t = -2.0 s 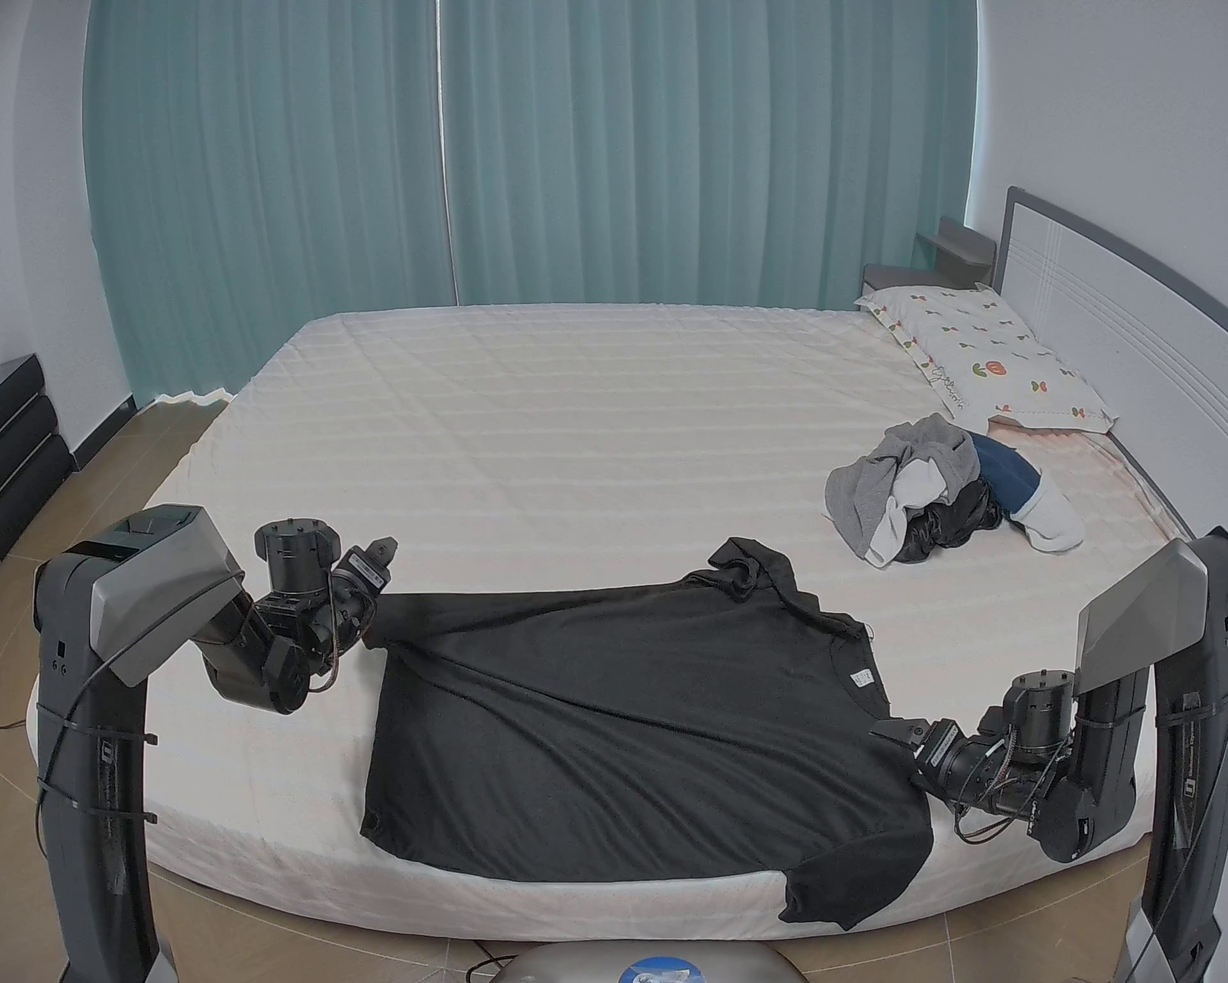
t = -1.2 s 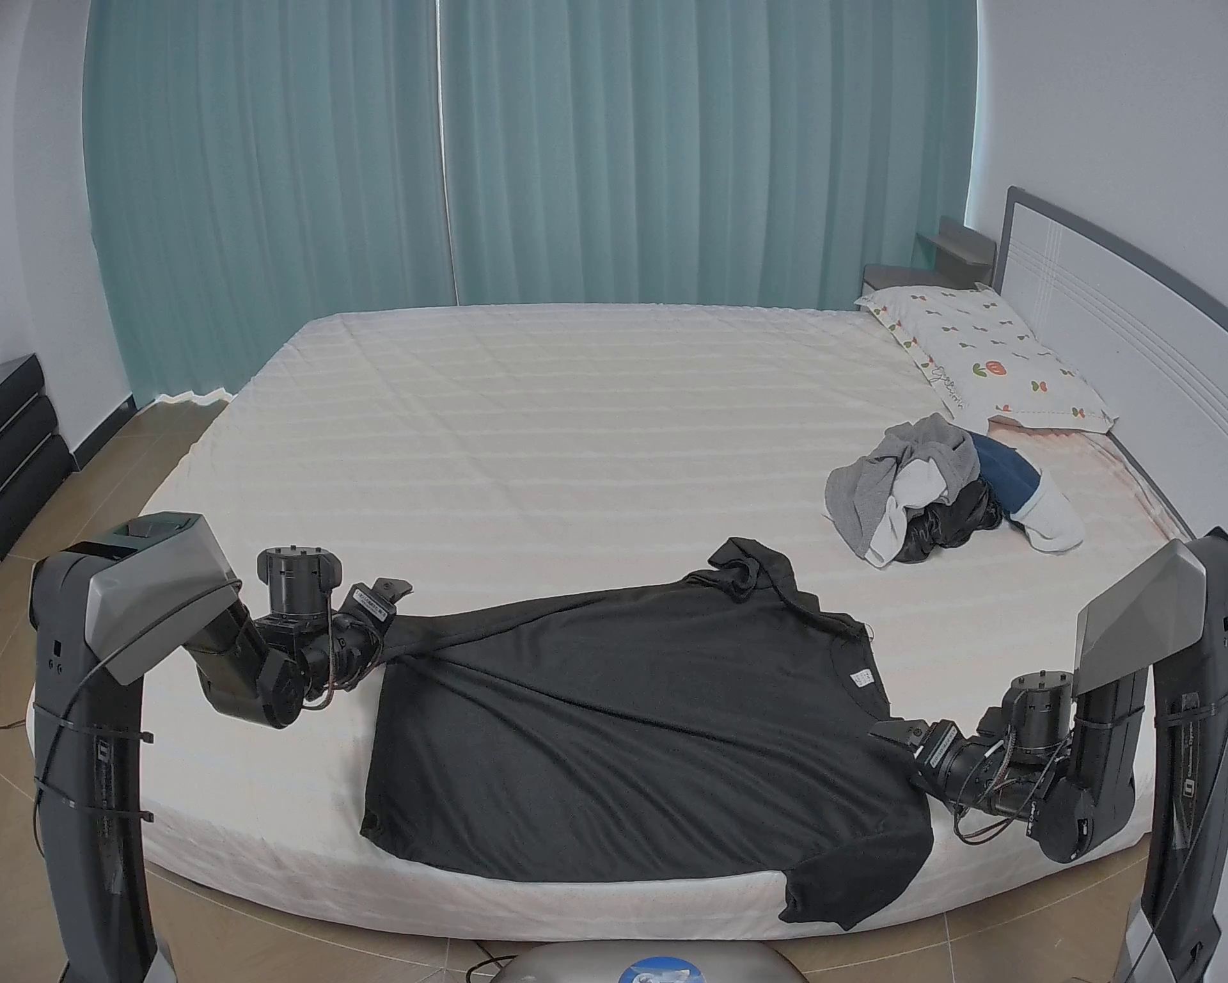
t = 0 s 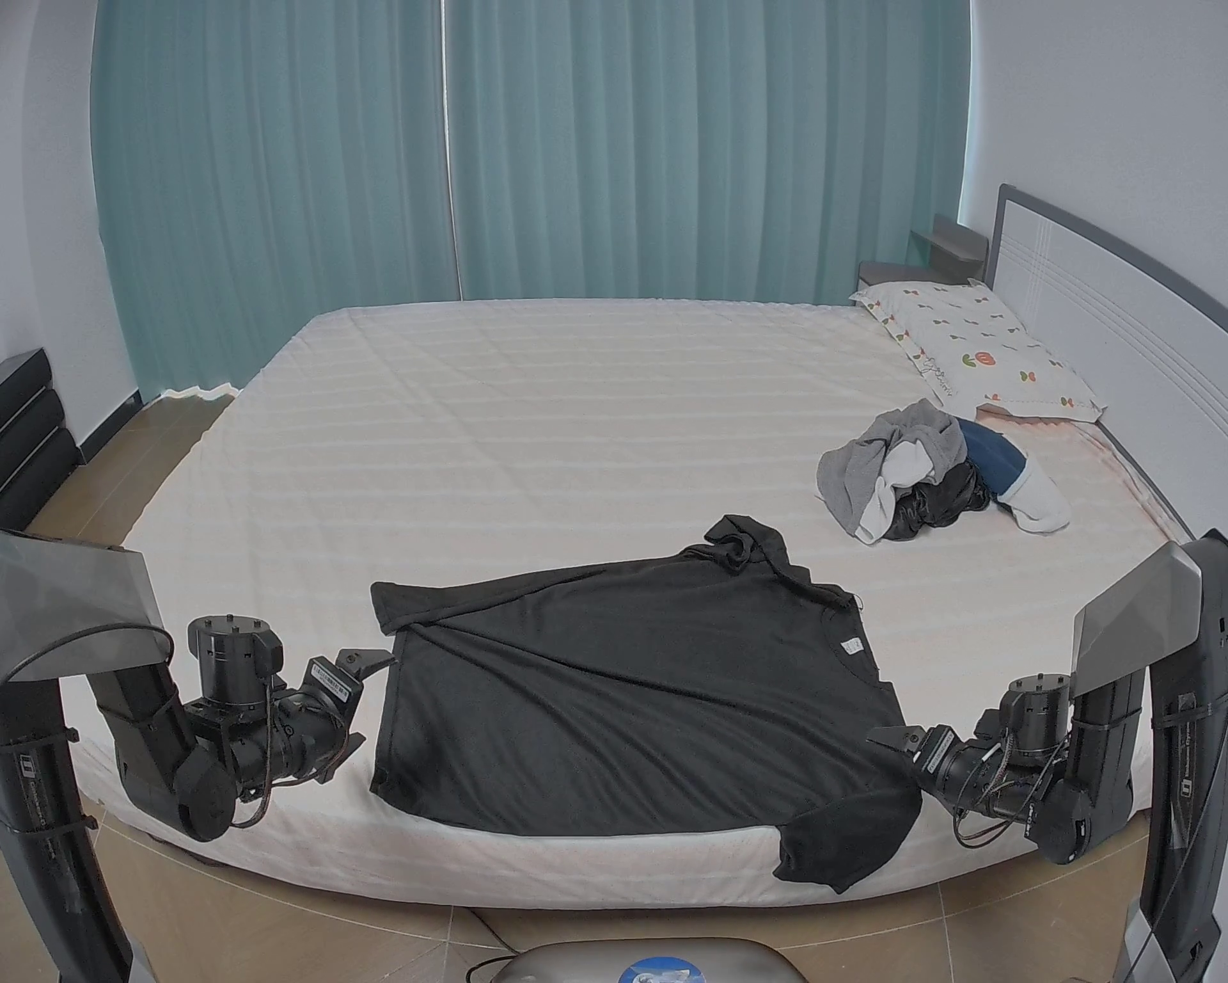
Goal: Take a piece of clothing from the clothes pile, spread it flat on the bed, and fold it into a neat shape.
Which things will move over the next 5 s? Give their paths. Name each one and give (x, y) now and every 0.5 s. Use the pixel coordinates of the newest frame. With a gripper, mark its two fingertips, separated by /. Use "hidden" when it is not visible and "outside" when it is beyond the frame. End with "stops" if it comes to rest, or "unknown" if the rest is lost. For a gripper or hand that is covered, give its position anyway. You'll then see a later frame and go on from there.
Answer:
robot's left gripper: (362, 732)/(391, 656) (369, 754)/(402, 681) (370, 754)/(402, 682) (368, 757)/(402, 685) (369, 756)/(403, 684) (369, 756)/(403, 685) (371, 759)/(411, 692) (375, 757)/(415, 692) (370, 771)/(421, 716) (367, 779)/(428, 732) (370, 793)/(418, 763)

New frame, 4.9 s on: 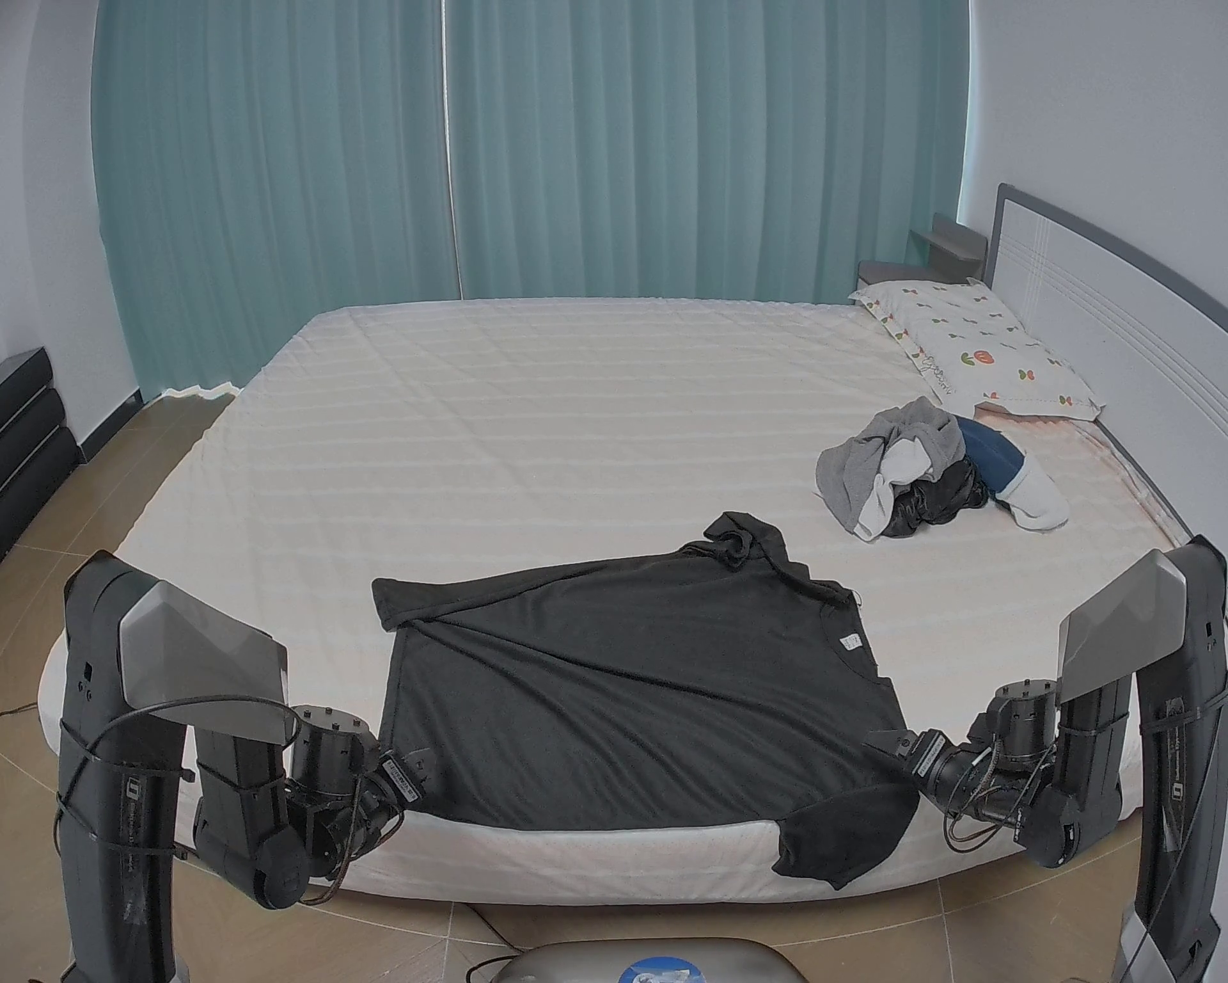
black T-shirt: (652, 701) (652, 701) (650, 701) (648, 699) (644, 701) (643, 701) (645, 702) (647, 703) (648, 704) (649, 714) (649, 745)
robot's left gripper: (365, 793)/(429, 753) (379, 789)/(384, 786) (365, 793)/(369, 790) (351, 791)/(355, 788) (334, 788)/(338, 785) (325, 786)/(329, 783) (322, 788)/(327, 783) (298, 790)/(353, 742) (295, 766)/(344, 710) (303, 763)/(350, 707) (310, 757)/(354, 698)
robot's right gripper: (871, 733)/(914, 775) (877, 747)/(926, 781) (871, 756)/(921, 782) (905, 776)/(908, 778) (903, 776)/(906, 778) (903, 776)/(907, 778) (902, 776)/(906, 778) (905, 772)/(909, 774) (887, 748)/(941, 778) (896, 710)/(938, 752) (890, 721)/(931, 764)

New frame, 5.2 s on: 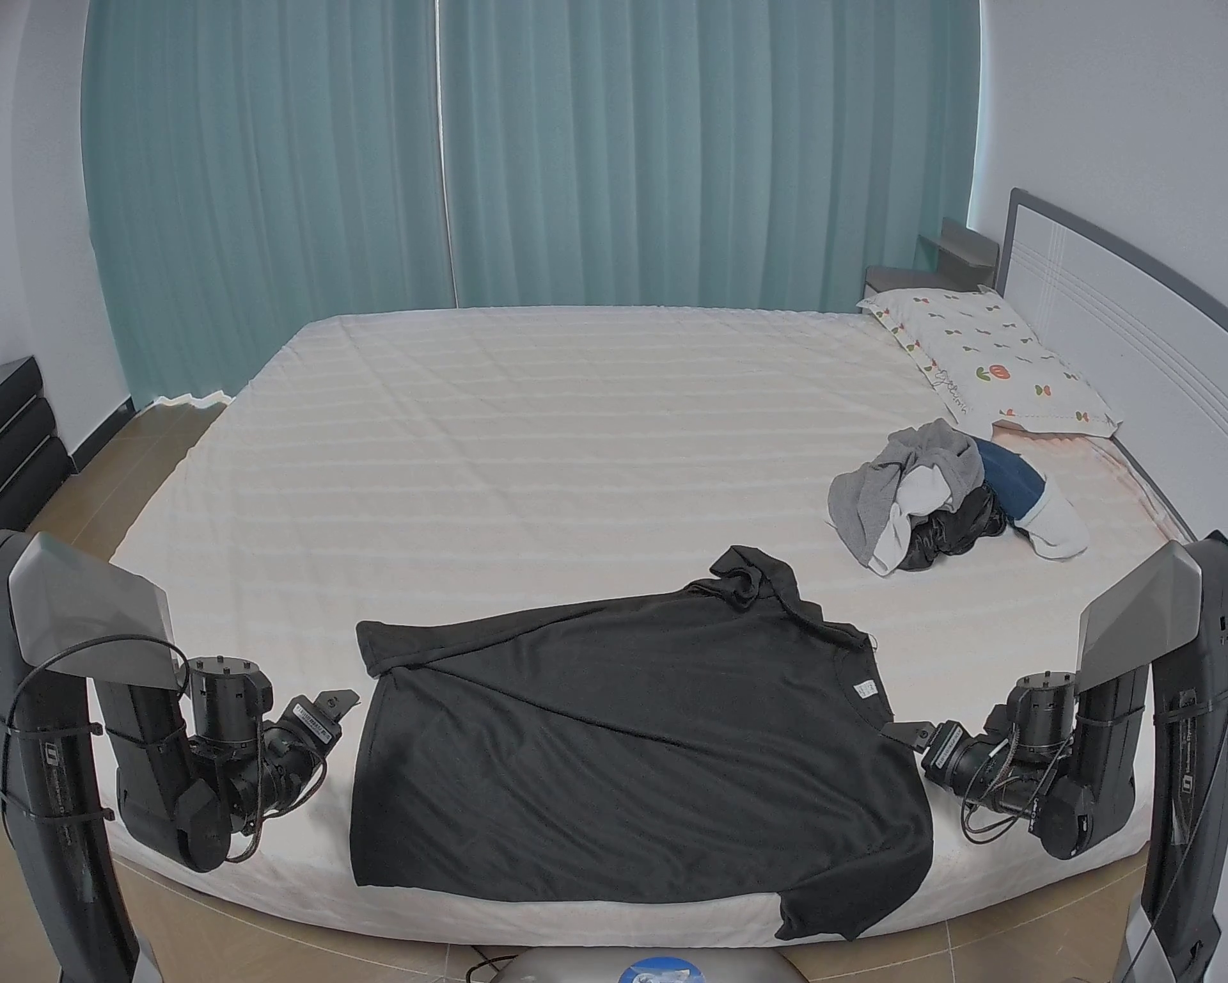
black T-shirt: (649, 755) (649, 756) (650, 776) (650, 780) (650, 780) (650, 780) (650, 778) (644, 770) stops
robot's left gripper: (311, 756)/(354, 696) (313, 761)/(357, 701) (315, 746)/(358, 687) (328, 685)/(376, 629) (357, 684)/(410, 636) (357, 696)/(410, 649) (365, 676)/(384, 658) (359, 605)/(362, 601) (364, 598)/(366, 594) (368, 613)/(371, 609) (371, 621)/(374, 617)
robot's right gripper: (888, 724)/(930, 766) (887, 726)/(929, 768) (885, 728)/(928, 770) (883, 734)/(927, 774) (879, 738)/(924, 778) (878, 739)/(924, 778) (878, 739)/(924, 779) (878, 739)/(925, 779) (874, 686)/(924, 720) (826, 633)/(886, 658) (783, 619)/(853, 616)

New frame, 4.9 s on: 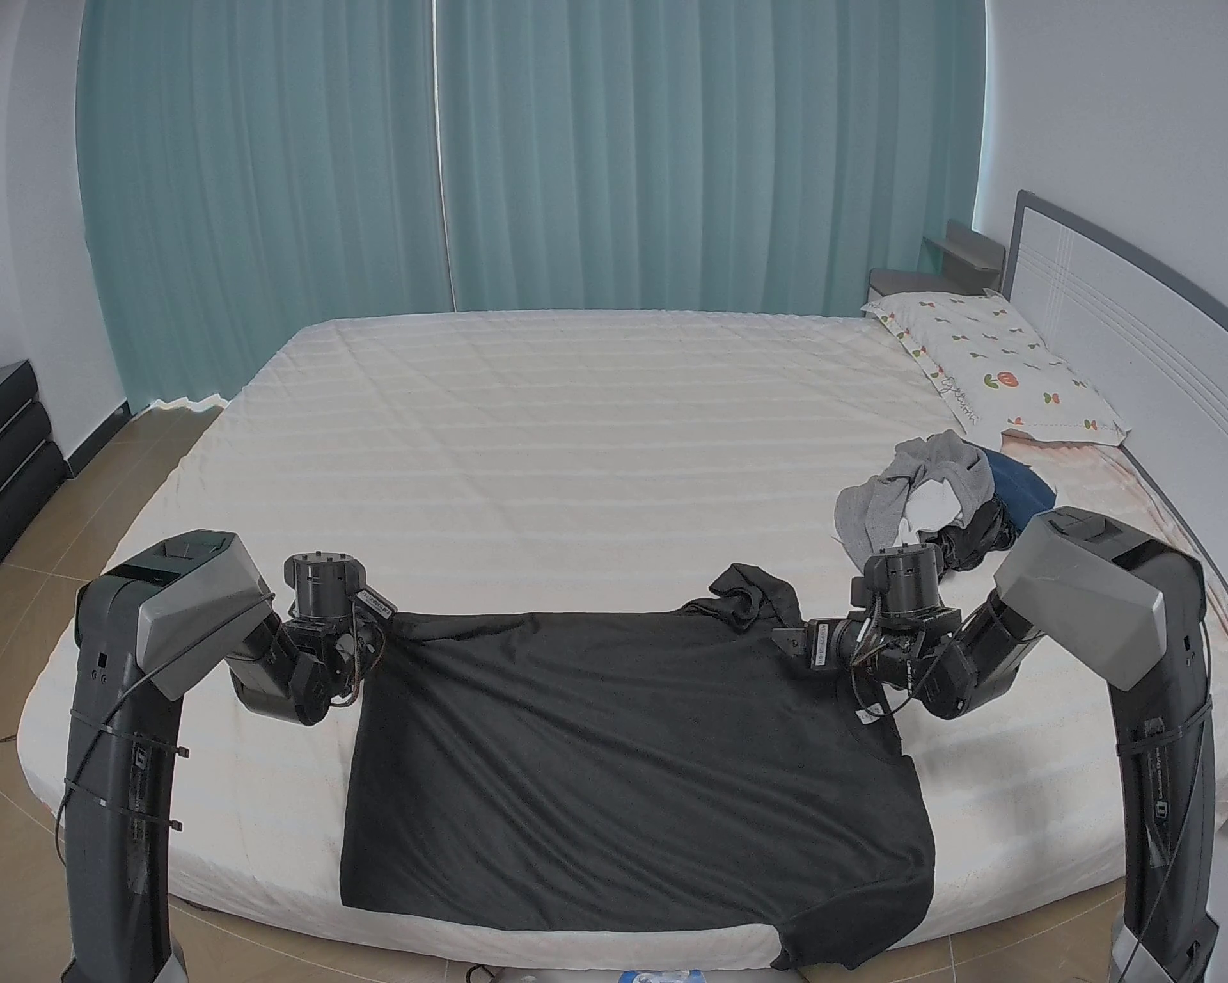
black T-shirt: (643, 770) (643, 769) (643, 763) (644, 743) (645, 736) (646, 740) (646, 744) (647, 745) (647, 714) (647, 673) (647, 664)
robot's left gripper: (371, 617)/(373, 614) (372, 624)/(375, 620) (374, 620)/(376, 616) (372, 585)/(375, 581) (380, 592)/(383, 588) (361, 626)/(401, 571) (336, 657)/(377, 596) (325, 738)/(363, 672) (330, 780)/(370, 713) (341, 805)/(399, 754) (349, 782)/(412, 741)
robot's right gripper: (783, 625)/(854, 624) (793, 624)/(830, 623) (839, 594)/(843, 595) (875, 548)/(879, 550) (864, 556)/(874, 561) (841, 557)/(899, 583) (864, 608)/(919, 643) (887, 645)/(926, 699) (897, 705)/(929, 760) (896, 711)/(929, 766) (892, 715)/(926, 768)

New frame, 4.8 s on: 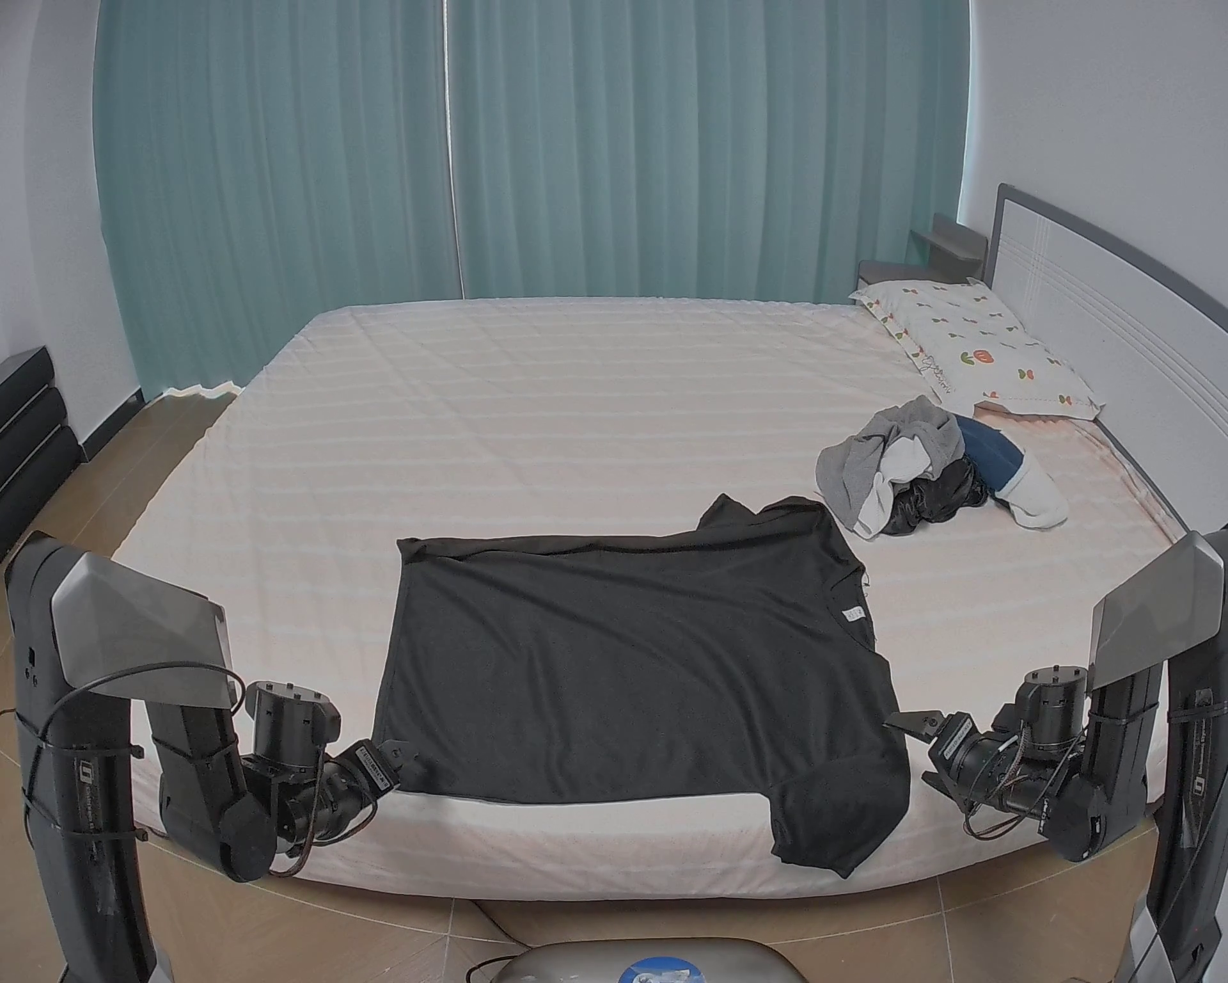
robot's left gripper: (349, 792)/(411, 749) (355, 775)/(418, 738) (371, 781)/(375, 779) (354, 789)/(357, 787) (347, 775)/(350, 772) (346, 772)/(349, 770) (346, 772)/(349, 770) (347, 773)/(350, 770) (347, 773)/(350, 770) (346, 773)/(350, 770) (337, 779)/(341, 776)
robot's right gripper: (893, 715)/(927, 768) (892, 712)/(925, 766) (887, 722)/(925, 770) (873, 726)/(919, 762) (882, 703)/(886, 706) (877, 665)/(880, 667) (864, 672)/(913, 700) (860, 739)/(910, 757) (847, 759)/(887, 768) (896, 782)/(899, 783) (909, 810)/(912, 810)

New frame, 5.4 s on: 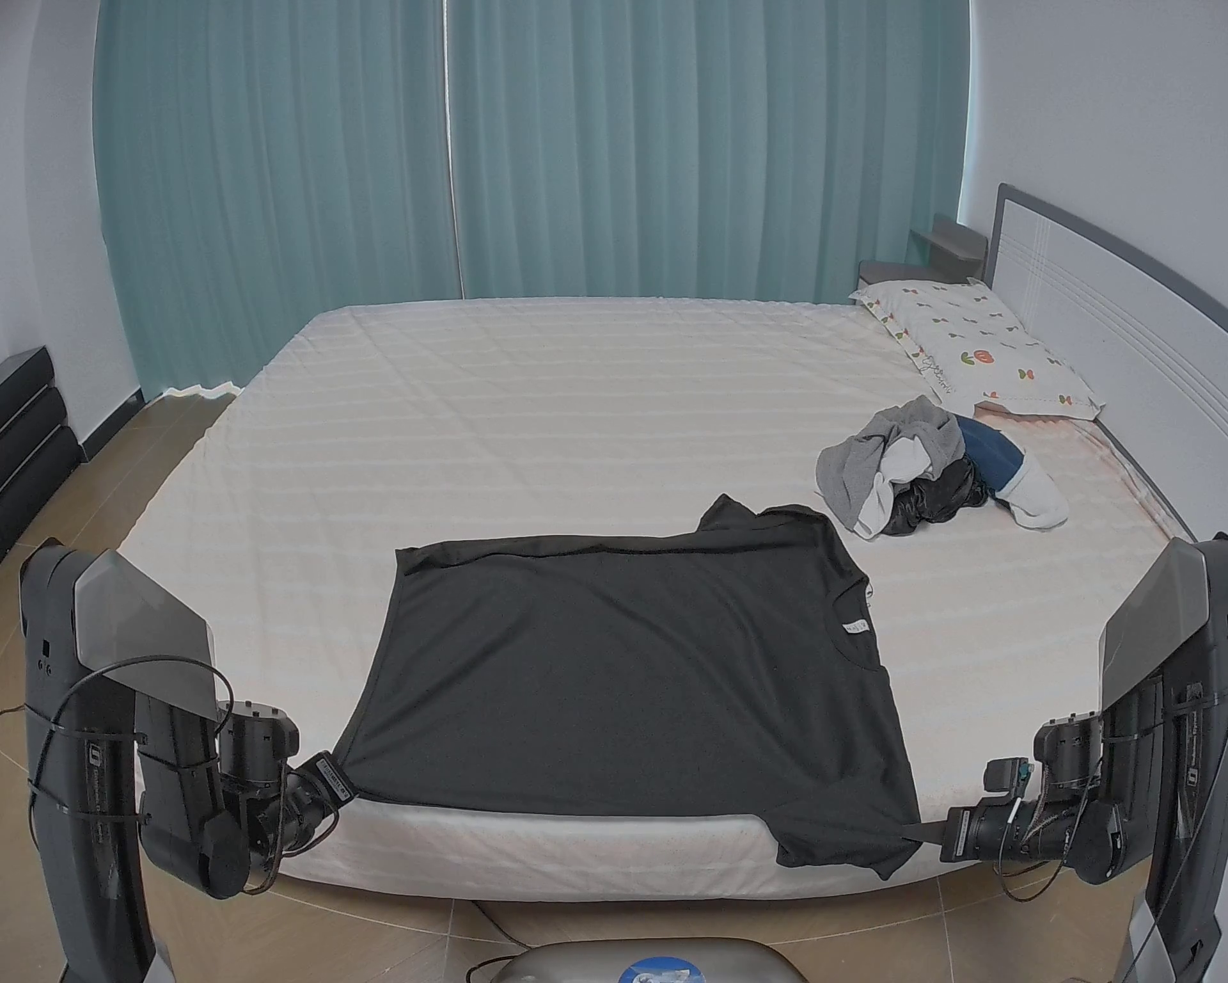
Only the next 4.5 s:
black T-shirt: (641, 678) (643, 685) (644, 696) (645, 707) (647, 727) (649, 735) (649, 715) (647, 683) stops
robot's left gripper: (331, 778)/(334, 776) (336, 802)/(339, 800) (340, 830)/(344, 828) (335, 840)/(339, 839) (332, 873)/(337, 872) (329, 880)/(333, 879) (335, 792)/(338, 790) (317, 729)/(320, 726) (321, 715)/(323, 712) (335, 703)/(338, 699)
robot's right gripper: (908, 826)/(911, 826) (913, 833)/(916, 833) (918, 836)/(920, 836) (924, 852)/(927, 852) (932, 870)/(935, 868) (939, 874)/(942, 873) (940, 798)/(942, 798) (943, 737)/(945, 737) (932, 704)/(934, 705) (904, 691)/(906, 692)

